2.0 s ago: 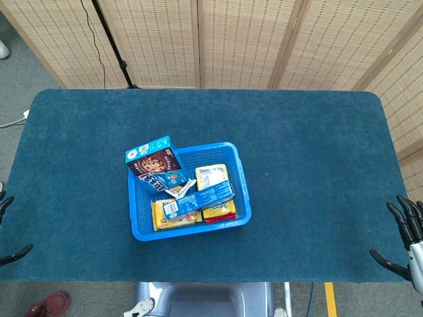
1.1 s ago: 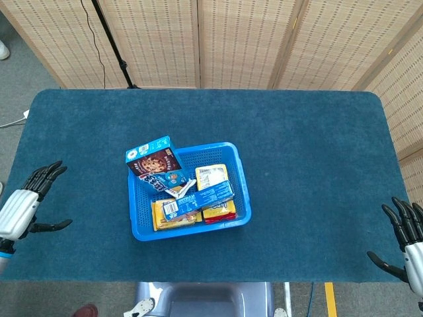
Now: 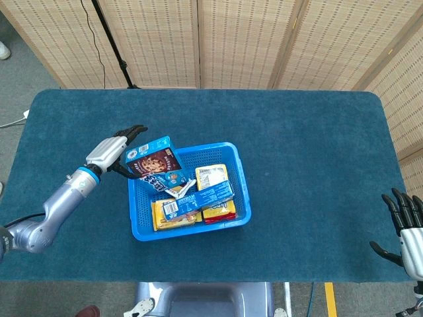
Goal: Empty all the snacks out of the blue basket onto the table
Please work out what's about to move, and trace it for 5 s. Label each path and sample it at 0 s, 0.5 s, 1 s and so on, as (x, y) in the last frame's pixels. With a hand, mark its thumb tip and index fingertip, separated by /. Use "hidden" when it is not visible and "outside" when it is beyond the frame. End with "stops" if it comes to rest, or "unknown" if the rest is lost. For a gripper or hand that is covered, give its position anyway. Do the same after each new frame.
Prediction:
blue and brown cookie box: (157, 164) (158, 164) (154, 151) (113, 116) (114, 141) (118, 144) stops
left robot hand: (137, 177)/(147, 128) (153, 170)/(163, 137) (147, 158)/(149, 126) (108, 125)/(100, 92) (110, 143)/(102, 102) (88, 157)/(77, 107) (52, 190)/(34, 141) (36, 212)/(13, 162) (39, 215)/(18, 164) stops
right robot hand: (370, 242)/(382, 195) (369, 239)/(380, 192) (369, 240)/(381, 193) (365, 242)/(375, 195) (362, 243)/(370, 195) (349, 234)/(350, 187) (323, 226)/(313, 178) (258, 236)/(227, 197) (220, 225)/(186, 189) (213, 215)/(181, 182) (210, 215)/(188, 192)

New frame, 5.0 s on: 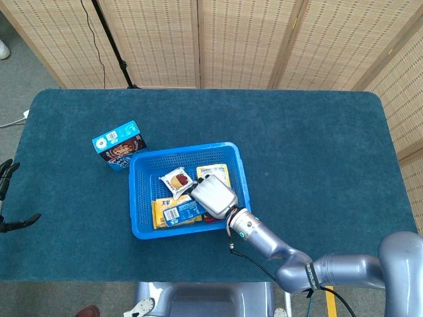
long blue biscuit box: (198, 207) (224, 164) (267, 160) (278, 164) stops
yellow cracker pack: (176, 212) (176, 212) (176, 212) (176, 212) (176, 212) (176, 212) (176, 212) (176, 212) (178, 211) (180, 207) (169, 179)
small white cake packet: (178, 182) (178, 182) (178, 182) (178, 182) (178, 182) (178, 182) (178, 182) (178, 182) (178, 181) (174, 180) (165, 172)
left robot hand: (41, 215)/(20, 163) (43, 216)/(23, 165) (47, 218)/(29, 166) (74, 217)/(69, 166) (111, 221)/(123, 170) (136, 222)/(157, 174) (157, 228)/(180, 185) (156, 227)/(175, 185) (157, 228)/(176, 189) (163, 219)/(174, 189) (150, 194)/(159, 162)
right robot hand: (210, 215)/(188, 192) (237, 176)/(223, 149) (282, 169)/(269, 134) (304, 184)/(294, 141) (333, 220)/(329, 173) (346, 238)/(348, 193) (348, 237)/(353, 192) (347, 237)/(353, 192) (345, 238)/(350, 193) (344, 239)/(349, 193) (341, 241)/(346, 195)

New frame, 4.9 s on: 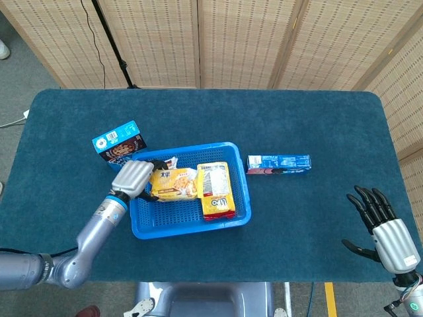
yellow cracker pack: (176, 184) (141, 157) (80, 138) (87, 161) (87, 164) stops
small white cake packet: (165, 170) (167, 181) (171, 192) (171, 192) (171, 192) (171, 192) (171, 192) (171, 192) (171, 192) (164, 183) (120, 189)
left robot hand: (157, 199)/(167, 167) (122, 177)/(127, 141) (67, 160)/(65, 128) (66, 176)/(61, 132) (92, 196)/(95, 146) (131, 208)/(146, 160) (152, 210)/(167, 165) (167, 211)/(180, 169) (168, 206)/(178, 177) (164, 196)/(171, 171) (121, 203)/(127, 177)
right robot hand: (342, 240)/(347, 195) (340, 243)/(344, 197) (337, 246)/(340, 201) (336, 246)/(338, 201) (337, 245)/(339, 200) (339, 243)/(343, 198) (341, 242)/(345, 195) (341, 241)/(346, 194) (340, 240)/(345, 193) (341, 241)/(346, 194) (345, 237)/(352, 190)

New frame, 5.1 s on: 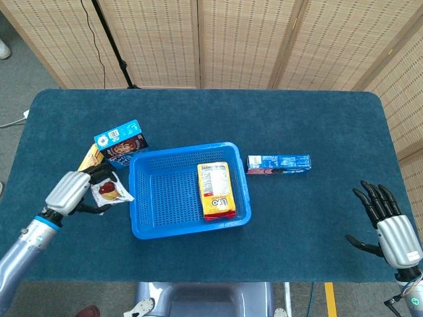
small white cake packet: (110, 192) (81, 215) (75, 219) stops
yellow and red Lipo bag: (216, 191) (216, 191) (216, 191) (216, 191) (216, 191) (216, 191) (216, 191) (217, 191) (211, 188) (190, 179) (120, 194)
left robot hand: (110, 205)/(116, 179) (77, 227)/(83, 179) (101, 219)/(111, 174) (145, 209)/(174, 176) (180, 203)/(215, 177) (195, 203)/(228, 182) (203, 204)/(235, 184) (204, 205)/(237, 187) (199, 202)/(229, 185) (175, 196)/(207, 173) (104, 210)/(135, 187)
right robot hand: (346, 236)/(353, 190) (346, 236)/(354, 189) (347, 235)/(355, 188) (350, 233)/(360, 186) (354, 230)/(366, 183) (358, 229)/(371, 182) (360, 228)/(375, 181) (361, 228)/(375, 180) (360, 229)/(375, 181) (357, 231)/(370, 183) (353, 234)/(365, 186)

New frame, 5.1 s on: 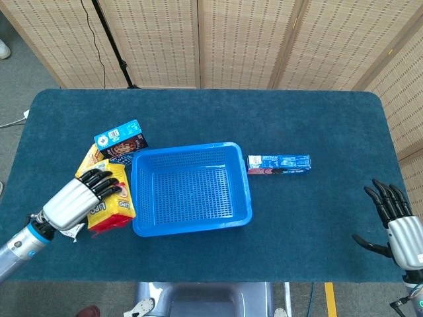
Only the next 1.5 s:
yellow and red Lipo bag: (106, 197) (97, 212) (107, 215) (107, 215)
left robot hand: (89, 213)/(121, 190) (77, 229)/(107, 202) (75, 231)/(92, 189) (59, 236)/(54, 190)
right robot hand: (352, 235)/(364, 187) (353, 236)/(366, 188) (356, 236)/(367, 188) (364, 234)/(372, 188)

